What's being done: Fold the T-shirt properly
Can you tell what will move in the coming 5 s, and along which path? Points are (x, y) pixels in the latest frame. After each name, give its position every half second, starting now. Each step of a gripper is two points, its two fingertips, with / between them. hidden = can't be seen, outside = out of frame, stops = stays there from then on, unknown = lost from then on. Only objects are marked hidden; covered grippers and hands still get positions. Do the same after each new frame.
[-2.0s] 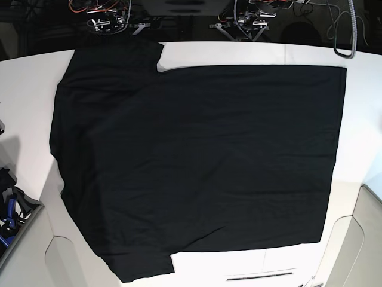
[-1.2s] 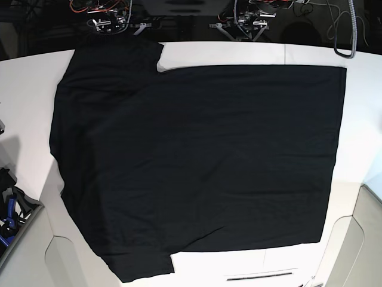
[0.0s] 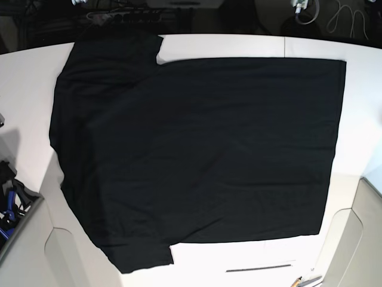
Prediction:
robot's left gripper: outside (304, 11)/(303, 11) (308, 36)/(308, 36) (308, 48)/(297, 40) (308, 48)/(296, 41) (308, 50)/(296, 42) (307, 49)/(296, 41) (308, 49)/(296, 41) (327, 68)/(315, 63) (348, 59)/(340, 61) (346, 70)/(338, 72)
robot's right gripper: outside (68, 17)/(68, 17) (41, 69)/(41, 69) (32, 73)/(28, 65) (24, 101)/(15, 94) (50, 106)/(38, 100) (55, 105)/(45, 98) (72, 102)/(66, 99) (71, 99)/(70, 98) stops

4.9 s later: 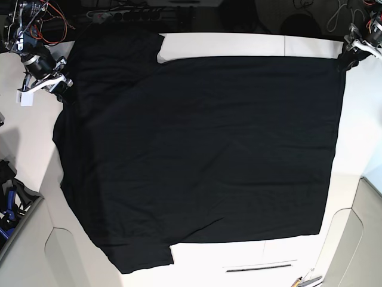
black T-shirt: (188, 148) (188, 148) (188, 148) (188, 148) (189, 144) (187, 133) (183, 135) (182, 140) stops
robot's left gripper: (346, 65)/(338, 67) (348, 74)/(339, 76) (333, 72)/(324, 73) (340, 72)/(334, 73) (336, 73)/(335, 73) (353, 65)/(353, 65) (359, 95)/(358, 96) (345, 113)/(344, 113) (348, 115)/(340, 114) (369, 121)/(361, 122) (371, 121)/(363, 122)
robot's right gripper: (71, 99)/(70, 98) (71, 99)/(70, 98) (71, 99)/(70, 98) (71, 98)/(70, 98) (73, 95)/(72, 94) (50, 68)/(49, 68) (46, 99)/(45, 99) (59, 117)/(58, 117) (64, 123)/(48, 119) (47, 102)/(28, 100) (76, 57)/(62, 52)

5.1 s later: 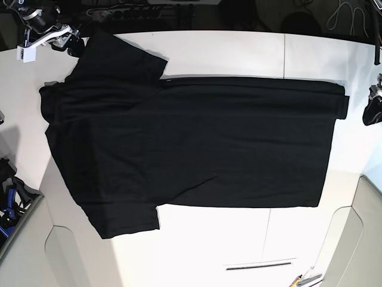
black T-shirt: (182, 141) (182, 141) (183, 144) (184, 147) (184, 147) (184, 148) (184, 147) (182, 143) (184, 134) (182, 122) (181, 113)
robot's left gripper: (371, 121)/(363, 122) (371, 121)/(363, 122) (371, 121)/(363, 122) (371, 121)/(363, 122) (371, 121)/(363, 122) (352, 122)/(352, 122) (322, 103)/(321, 103) (316, 90)/(315, 90) (319, 75)/(319, 75) (323, 62)/(322, 62) (321, 70)/(318, 69)
robot's right gripper: (80, 55)/(67, 49) (107, 52)/(94, 48) (109, 79)/(108, 79) (119, 153)/(119, 153) (131, 167)/(112, 169) (92, 162)/(91, 162) (77, 134)/(77, 134) (64, 95)/(64, 95) (66, 76)/(66, 76) (67, 55)/(66, 55) (54, 64)/(53, 64)

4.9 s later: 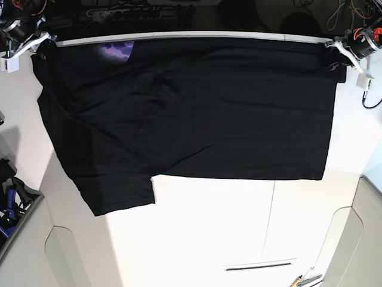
black T-shirt: (181, 113) (181, 113) (181, 113) (181, 113) (181, 113) (181, 113) (181, 113) (181, 113) (190, 121) (189, 114) (192, 102)
robot's left gripper: (321, 65)/(320, 65) (324, 82)/(316, 78) (326, 92)/(317, 88) (328, 91)/(318, 87) (336, 103)/(326, 100) (351, 161)/(341, 164) (324, 176)/(313, 180) (318, 180)/(317, 180) (330, 182)/(329, 183) (345, 158)/(344, 159) (340, 150)/(339, 150)
robot's right gripper: (53, 59)/(53, 59) (52, 88)/(51, 88) (42, 158)/(32, 157) (71, 168)/(57, 165) (76, 160)/(75, 160) (77, 160)/(76, 160) (77, 161)/(76, 161) (77, 165)/(76, 164) (76, 179)/(75, 180) (67, 177)/(66, 177) (50, 137)/(49, 137)

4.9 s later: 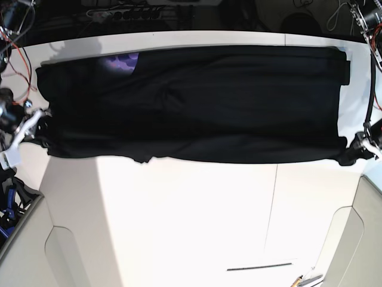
black T-shirt: (193, 106) (188, 85) (186, 82) (185, 80) (186, 81) (186, 81) (186, 81) (187, 79) stops
robot's left gripper: (341, 159)/(341, 159) (350, 122)/(350, 122) (344, 101)/(344, 101) (347, 103)/(342, 104) (347, 105)/(342, 106) (347, 107)/(342, 107) (347, 107)/(342, 107) (347, 106)/(342, 107) (348, 108)/(343, 108) (349, 110)/(342, 110) (348, 104)/(341, 106)
robot's right gripper: (57, 145)/(56, 145) (50, 105)/(49, 105) (42, 93)/(41, 94) (47, 86)/(37, 88) (34, 131)/(23, 133) (79, 122)/(65, 123) (86, 127)/(85, 127) (118, 121)/(117, 121) (138, 64)/(137, 65) (144, 68)/(130, 76) (114, 92)/(97, 99)

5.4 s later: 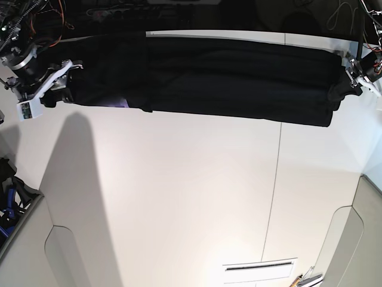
black T-shirt: (186, 76) (186, 76) (177, 75) (155, 74) (143, 73) (141, 73) (139, 73) (139, 73) (139, 73) (137, 73) (135, 74)
robot's left gripper: (336, 93)/(330, 96) (326, 95)/(326, 96) (307, 104)/(306, 103) (214, 80)/(213, 79) (184, 86)/(183, 85) (154, 68)/(148, 57) (158, 74)/(152, 64) stops
robot's right gripper: (72, 102)/(55, 105) (70, 87)/(57, 86) (59, 87)/(46, 87) (58, 87)/(45, 86) (58, 87)/(45, 86) (58, 87)/(45, 87) (4, 95)/outside (29, 92)/(21, 85) (51, 81)/(40, 77) (48, 84)/(35, 79) (44, 98)/(29, 93)

